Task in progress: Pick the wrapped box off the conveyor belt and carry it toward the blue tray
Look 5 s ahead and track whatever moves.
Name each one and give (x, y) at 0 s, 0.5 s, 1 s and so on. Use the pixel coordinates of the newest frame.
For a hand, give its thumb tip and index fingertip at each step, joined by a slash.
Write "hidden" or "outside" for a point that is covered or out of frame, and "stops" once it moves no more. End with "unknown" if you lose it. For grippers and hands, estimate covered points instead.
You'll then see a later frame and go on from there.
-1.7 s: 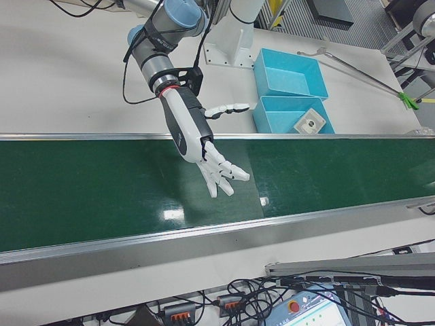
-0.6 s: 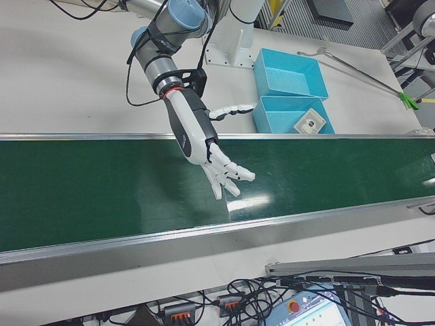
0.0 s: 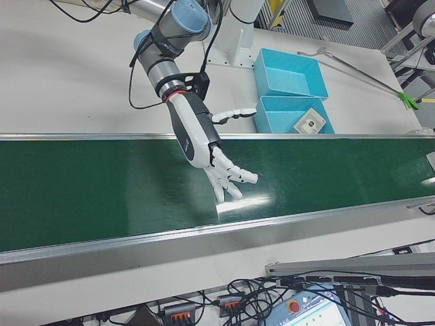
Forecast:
plastic-wrapped box: (434, 155) (434, 155) (434, 155) (433, 156) (430, 156) (426, 156) (422, 156) (413, 157) (405, 157) (397, 157) (389, 158)
five-fingered robot hand: (256, 111)/(257, 179) (258, 112)/(261, 180) (261, 114)/(264, 182) (262, 115)/(266, 182) (262, 114)/(265, 182) (262, 113)/(265, 181) (262, 111)/(266, 181) (261, 116)/(264, 184) (260, 121)/(261, 187) stops

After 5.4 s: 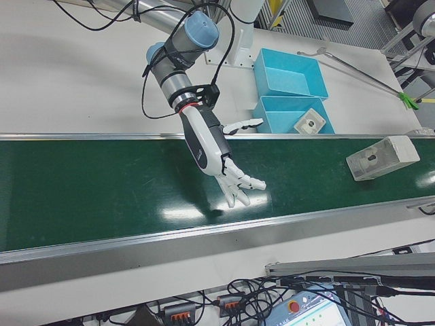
plastic-wrapped box: (383, 158) (376, 158) (369, 158) (357, 159) (348, 159) (339, 159) (330, 160) (320, 160) (309, 161) (299, 161) (298, 155)
five-fingered robot hand: (262, 121)/(265, 186) (263, 120)/(266, 186) (264, 120)/(267, 185) (264, 120)/(268, 185) (264, 120)/(268, 185) (265, 120)/(269, 185) (265, 120)/(269, 185) (267, 122)/(271, 187) (271, 126)/(274, 191) (275, 129)/(278, 194) (282, 128)/(288, 187)

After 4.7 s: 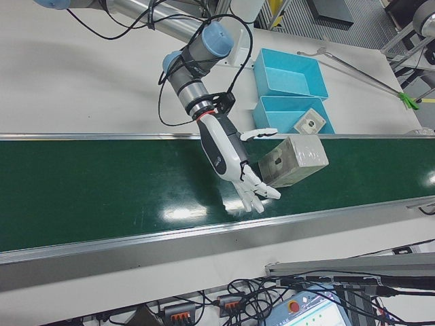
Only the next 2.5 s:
plastic-wrapped box: (294, 161) (302, 150) (311, 140) (318, 124) (322, 99) (325, 84)
five-fingered robot hand: (277, 131)/(279, 196) (288, 125)/(296, 179) (298, 119)/(313, 163) (308, 106)/(324, 143) (314, 83)/(326, 118) (318, 69)/(327, 102)

